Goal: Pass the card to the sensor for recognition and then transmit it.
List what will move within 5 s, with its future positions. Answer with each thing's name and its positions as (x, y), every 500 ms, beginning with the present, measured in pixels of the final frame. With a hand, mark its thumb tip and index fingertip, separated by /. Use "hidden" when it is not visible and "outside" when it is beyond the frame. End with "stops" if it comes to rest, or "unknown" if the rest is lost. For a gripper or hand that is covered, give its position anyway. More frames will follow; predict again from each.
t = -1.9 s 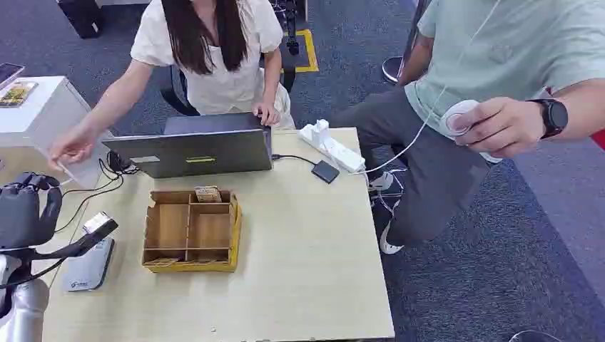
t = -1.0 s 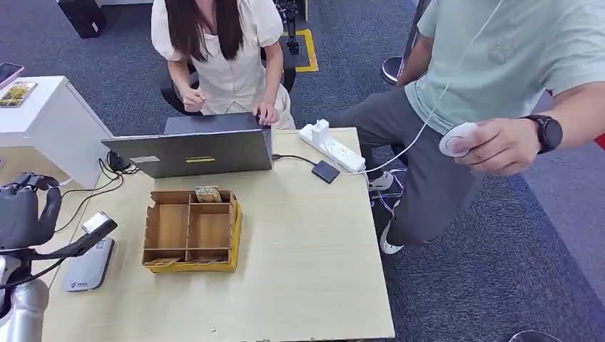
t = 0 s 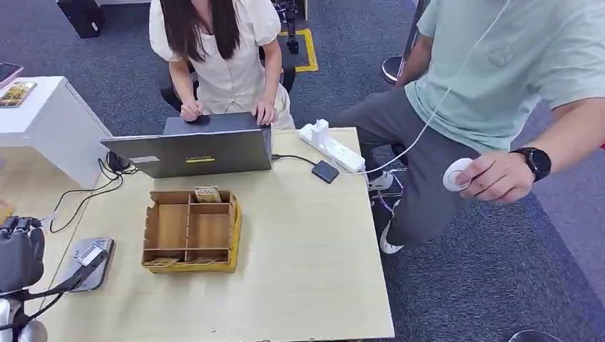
white card: (43, 222) (51, 234) (64, 242) (83, 249) (90, 255) (89, 258) (81, 260) (70, 262) (69, 269) (82, 253) (100, 222)
gray card reader: (89, 264) (89, 264) (89, 264) (89, 264) (89, 264) (89, 264) (89, 264) (90, 263) (102, 261) (112, 259) (116, 257)
white handheld controller: (464, 177) (464, 185) (462, 192) (462, 203) (468, 213) (470, 224) (468, 227) (467, 227) (467, 214) (474, 180) (487, 136)
robot hand: (38, 230)/(37, 222) (48, 241)/(48, 233) (63, 248)/(63, 240) (84, 254)/(84, 247) (87, 262)/(87, 255) (85, 265)/(85, 258) (79, 268)/(77, 260) (71, 271)/(69, 263) (70, 276)/(68, 268) (85, 260)/(82, 252) (106, 229)/(104, 222)
man's hand with wristwatch: (475, 161)/(457, 180) (473, 172)/(456, 190) (470, 179)/(453, 198) (469, 187)/(453, 209) (465, 198)/(461, 221) (463, 210)/(465, 233) (461, 214)/(462, 236) (460, 214)/(460, 236) (459, 200)/(458, 222) (473, 167)/(464, 186) (497, 125)/(475, 139)

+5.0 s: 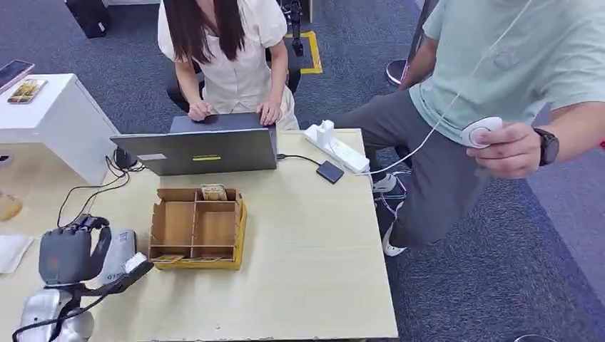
white card: (100, 222) (62, 180) (60, 175) (65, 158) (70, 141) (82, 100) (74, 74) (52, 84) stops
white handheld controller: (487, 136) (479, 123) (447, 111) (457, 105) (467, 98) (479, 94) (491, 92) (500, 84) (509, 74) (504, 66) (483, 73)
robot hand: (106, 229)/(104, 222) (58, 188)/(54, 183) (55, 183)/(51, 178) (69, 175)/(55, 159) (83, 167)/(58, 141) (96, 161)/(39, 121) (106, 168)/(25, 118) (105, 213)/(51, 157) (78, 265)/(56, 200) outside (9, 292)/(44, 221)
woman's left hand (as seen in image): (211, 111)/(204, 118) (191, 104)/(186, 111) (92, 149)/(75, 170) (86, 139)/(71, 154) (80, 128)/(67, 137) (81, 92)/(67, 97) (69, 66)/(57, 68) (53, 73)/(44, 77) (86, 72)/(68, 71) (173, 80)/(174, 89) (184, 88)/(183, 94)
woman's right hand (as seen in image): (257, 111)/(262, 124) (255, 111)/(259, 124) (255, 111)/(259, 124) (255, 111)/(259, 123) (255, 111)/(259, 123) (255, 111)/(259, 123) (255, 111)/(259, 123) (251, 103)/(253, 113) (218, 32)/(205, 41) (192, 4)/(180, 0) (194, 7)/(182, 0)
man's hand with wristwatch: (497, 125)/(475, 139) (493, 112)/(471, 124) (459, 98)/(438, 112) (471, 94)/(446, 104) (483, 89)/(454, 96) (492, 85)/(461, 90) (496, 81)/(469, 92) (500, 73)/(478, 91) (510, 63)/(491, 84) (506, 53)/(489, 72) (484, 59)/(470, 78)

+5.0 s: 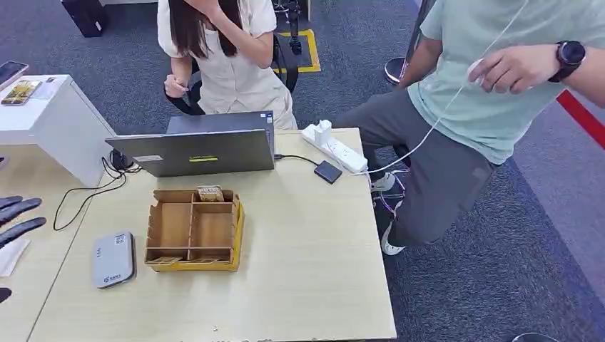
white handheld controller: (483, 73) (468, 84) (468, 83) (464, 87) (461, 91) (458, 95) (458, 96) (459, 97) (459, 97) (462, 95) (475, 83)
robot hand: (9, 292)/(44, 221) (78, 286)/(108, 230) (176, 299)/(197, 250) (185, 291)/(204, 242) (193, 283)/(210, 233) (202, 275)/(217, 224) (201, 274)/(215, 222) (199, 273)/(212, 221) (200, 269)/(211, 226) (199, 263)/(205, 244) (198, 260)/(202, 247)
woman's left hand (as seen in image): (184, 88)/(183, 94) (192, 89)/(188, 94) (194, 90)/(190, 96) (202, 97)/(199, 105) (211, 105)/(208, 113) (219, 112)/(217, 121) stops
woman's right hand (as seen in image): (194, 7)/(182, 0) (201, 9)/(189, 0) (201, 8)/(190, 0) (221, 39)/(214, 37) (240, 70)/(238, 74) (260, 101)/(262, 111) (259, 105)/(261, 115) (259, 110)/(261, 119) (259, 115)/(267, 125) (260, 120)/(274, 130) (259, 119)/(272, 130)
man's hand with wristwatch: (484, 59)/(470, 78) (472, 72)/(456, 90) (471, 71)/(455, 89) (468, 75)/(452, 93) (464, 78)/(449, 97) (461, 82)/(446, 101) (463, 83)/(448, 102) (464, 84)/(450, 103) (465, 84)/(451, 103) (468, 82)/(454, 100) (483, 70)/(468, 88)

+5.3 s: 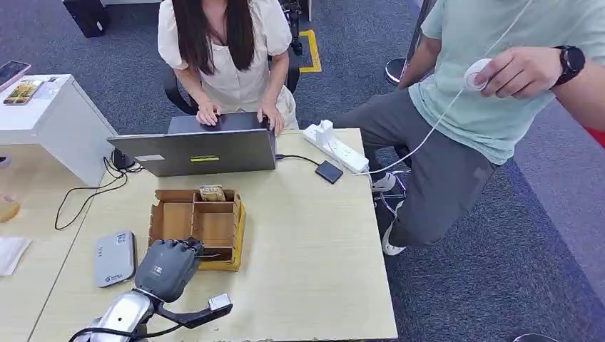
yellow cardboard organizer box: (196, 231) (192, 219) (191, 218) stops
yellow printed card: (205, 256) (192, 241) (183, 230) (170, 215) (140, 181) (111, 111) (124, 79) (162, 67) (203, 59) (236, 73) (266, 74)
white handheld controller: (483, 76) (492, 60) (503, 37) (512, 15) (500, 1) (467, 2) (458, 5) (463, 14) (470, 25) (527, 136) hidden
robot hand: (197, 259)/(200, 248) (180, 246)/(182, 235) (170, 235)/(172, 225) (157, 221)/(159, 210) (128, 185)/(133, 175) (98, 116)/(100, 106) (111, 86)/(110, 76) (124, 94)/(113, 56) (134, 110)/(112, 36) (93, 118)/(60, 46) outside
woman's left hand (as seen in image): (219, 112)/(215, 124) (220, 112)/(216, 123) (220, 112)/(216, 123) (213, 108)/(208, 119) (165, 90)/(151, 97) (118, 97)/(107, 115) (130, 75)/(122, 88) (164, 64)/(162, 73) (199, 57)/(205, 63) (216, 92)/(216, 108) (219, 105)/(219, 119)
woman's right hand (as seen in image): (259, 119)/(271, 130) (259, 119)/(270, 130) (258, 119)/(270, 130) (258, 119)/(270, 130) (259, 119)/(270, 130) (259, 119)/(270, 130) (258, 119)/(269, 130) (257, 98)/(263, 113) (257, 71)/(257, 91) (245, 72)/(241, 82) (274, 66)/(265, 80)
man's hand with wristwatch: (492, 62)/(475, 80) (501, 43)/(485, 66) (513, 21)/(499, 40) (521, 2)/(510, 19) (509, 0)/(501, 14) (476, 0)/(467, 12) (469, 1)/(455, 22) (476, 3)/(459, 23) (485, 5)/(465, 22) (509, 129)/(531, 145) outside

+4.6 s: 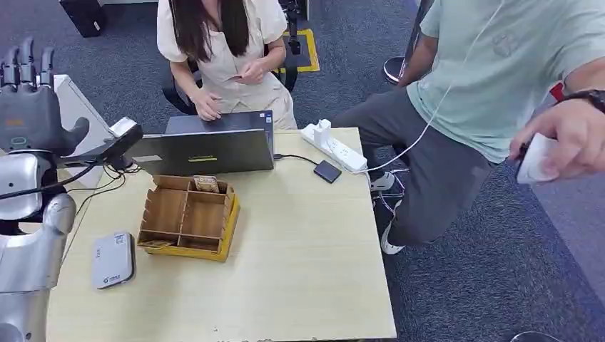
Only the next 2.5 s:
yellow printed card: (242, 76) (272, 74) (253, 127) (200, 218) (202, 231) (204, 244)
white handheld controller: (539, 158) hidden hidden hidden hidden (542, 245)
woman's left hand (as seen in image): (219, 99)/(218, 117) (219, 106)/(219, 119) (215, 112)/(213, 123) (207, 118)/(202, 128) stops
woman's right hand (as seen in image): (242, 73)/(237, 80) (283, 64)/(272, 80) (264, 119)/(253, 134) (205, 217)/(199, 223) (218, 214)/(214, 226) (230, 211)/(230, 228)
man's hand with wristwatch: (513, 154)/(544, 170) outside outside outside outside (530, 240)/(550, 255)

